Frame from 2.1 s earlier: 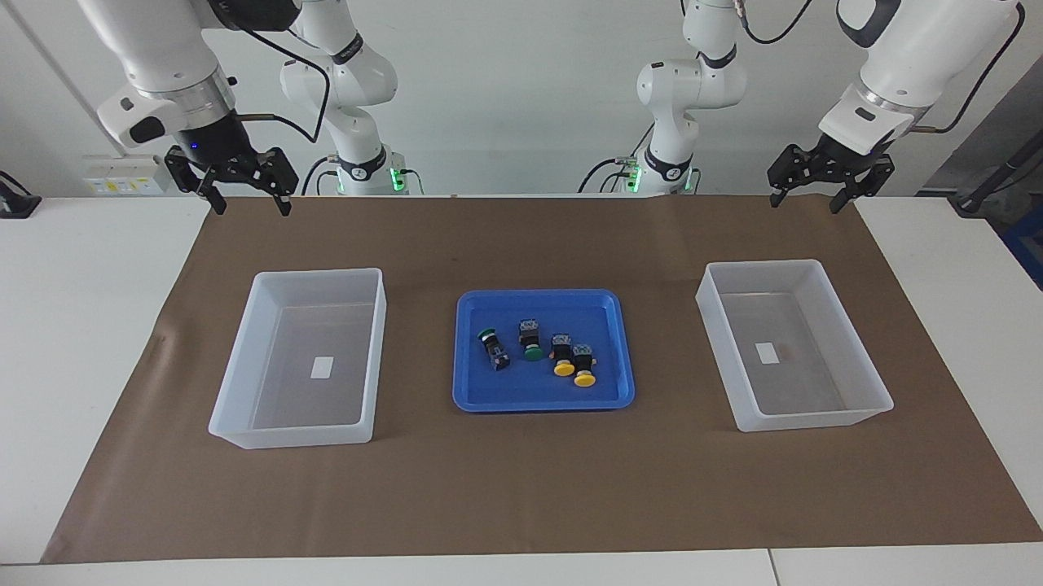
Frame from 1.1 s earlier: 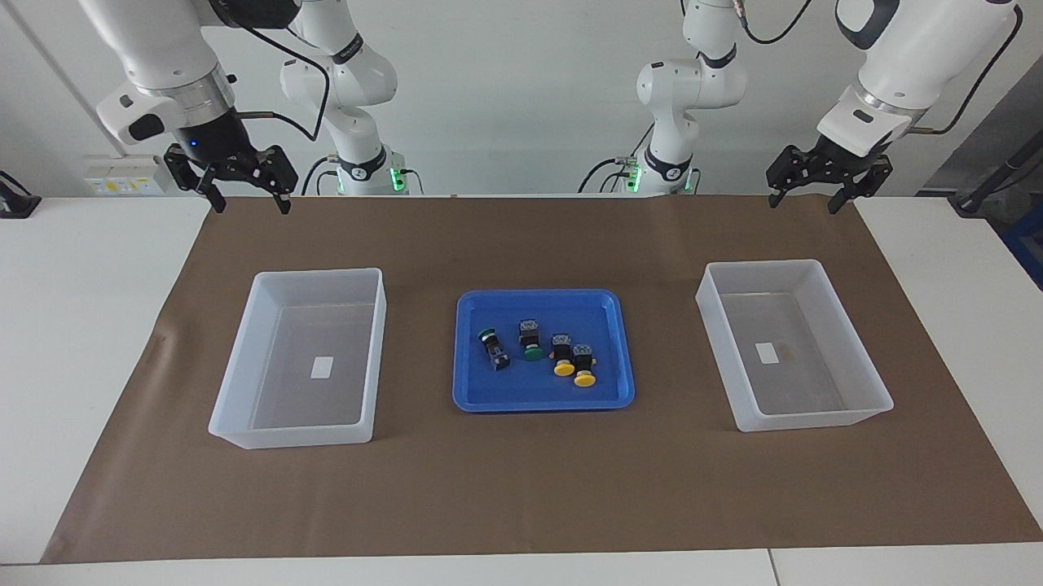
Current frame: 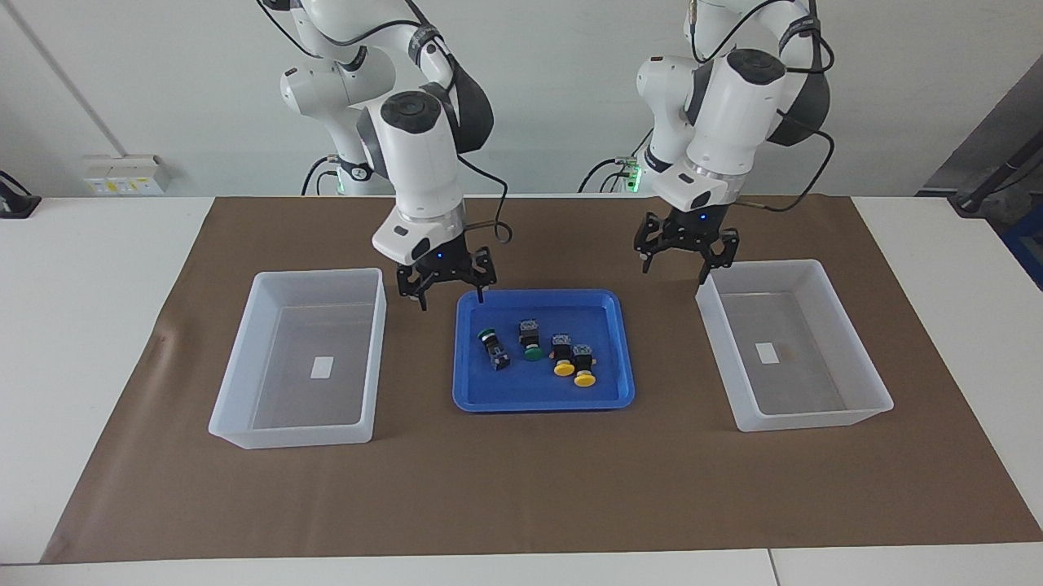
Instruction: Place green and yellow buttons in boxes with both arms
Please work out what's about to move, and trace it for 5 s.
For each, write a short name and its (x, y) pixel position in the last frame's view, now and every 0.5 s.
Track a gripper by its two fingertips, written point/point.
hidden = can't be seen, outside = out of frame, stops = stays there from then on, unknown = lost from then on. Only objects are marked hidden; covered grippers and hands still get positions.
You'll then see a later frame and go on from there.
green button: (494, 348) (494, 348) (494, 348) (487, 341) (449, 327) (331, 346) (295, 377) (310, 384) stops
yellow button: (583, 365) (583, 365) (583, 365) (583, 365) (585, 364) (596, 359) (635, 342) (723, 346) (790, 353) (795, 371) (782, 391)
robot's left gripper: (650, 270)/(702, 280) (606, 321)/(653, 328) (582, 355)/(626, 358) (581, 366)/(621, 367) (577, 371)/(612, 372) (581, 368)/(600, 368) (621, 347)/(640, 346) (715, 354)/(734, 351) (786, 358)/(806, 355) (784, 380)/(803, 377) (776, 397)/(809, 393)
robot's right gripper: (424, 306)/(476, 300) (456, 354)/(501, 338) (474, 361)/(515, 343) (490, 359)/(505, 352) (445, 329)/(462, 324) (322, 352)/(341, 348) (289, 386)/(307, 382) (277, 395)/(319, 386) (311, 357)/(365, 344) (442, 322)/(491, 309) (493, 326)/(535, 310)

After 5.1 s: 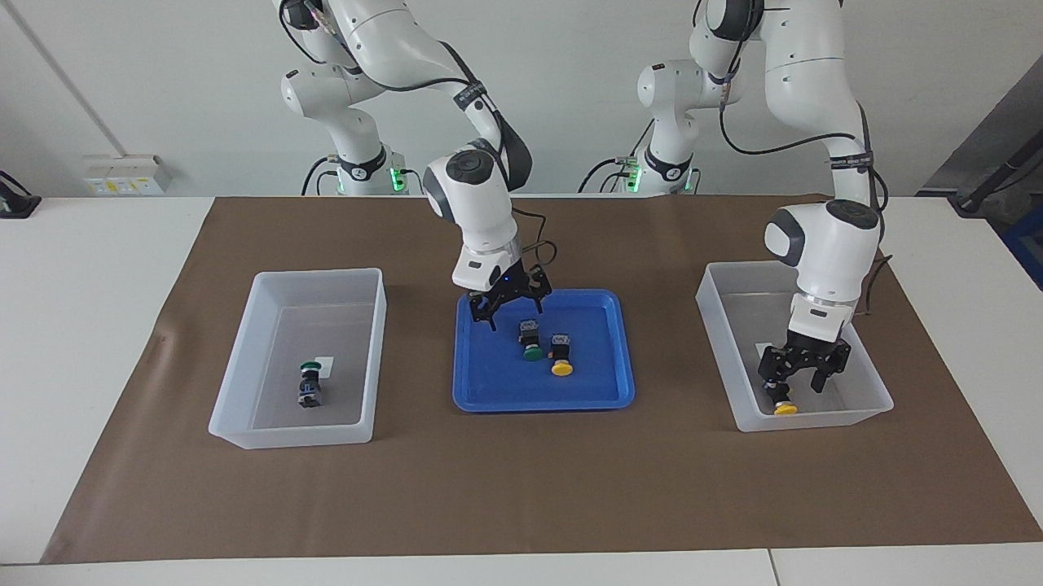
green button: (530, 340) (529, 341) (504, 338) (414, 338) (345, 351) (333, 360) stops
yellow button: (561, 355) (561, 355) (561, 355) (561, 355) (561, 355) (578, 353) (652, 348) (755, 347) (788, 343) (771, 343) (757, 353)
robot's left gripper: (778, 397)/(817, 391) (766, 349)/(815, 345) (663, 329)/(714, 333) (598, 324)/(646, 333) (539, 344)/(582, 354) (556, 351)/(575, 353) (642, 337)/(662, 339) (743, 342)/(763, 341) (774, 339)/(793, 337) (758, 341)/(776, 339) (749, 341)/(790, 337)
robot's right gripper: (495, 329)/(537, 313) (508, 346)/(544, 332) (509, 340)/(527, 333) (404, 338)/(427, 332) (317, 344)/(339, 339) (319, 360)/(349, 354) (288, 357)/(339, 347) (245, 299)/(302, 298) (201, 236)/(261, 239) (203, 232)/(263, 236) (185, 231)/(243, 236)

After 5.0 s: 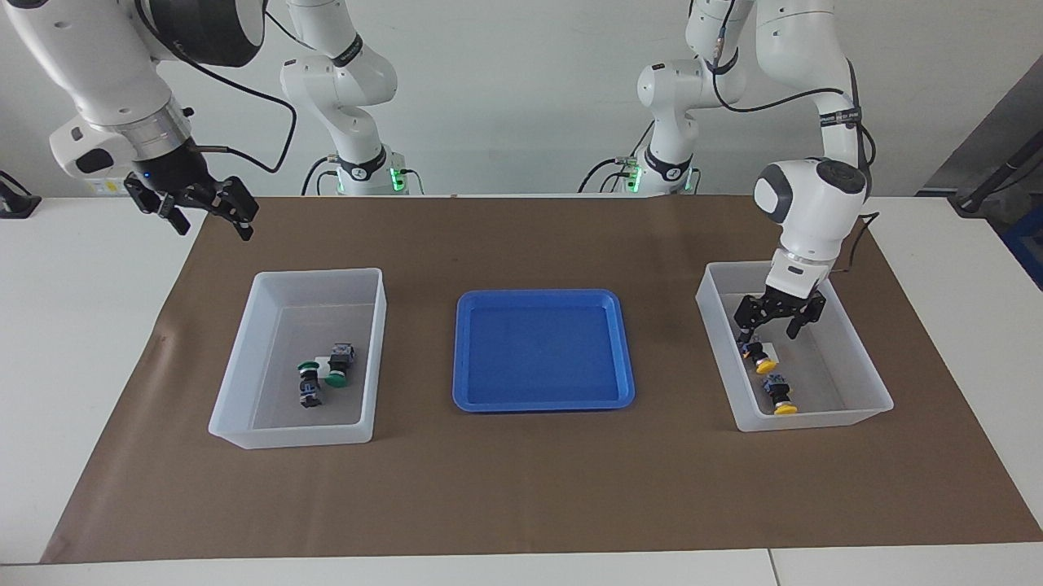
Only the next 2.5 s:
robot's left gripper: (749, 341)/(792, 338) (755, 320)/(804, 321) (749, 263)/(804, 268) (782, 236)/(841, 241) (776, 229)/(834, 233) (776, 223)/(834, 227)
robot's right gripper: (186, 231)/(244, 236) (194, 232)/(253, 236) (209, 233)/(269, 236) stops

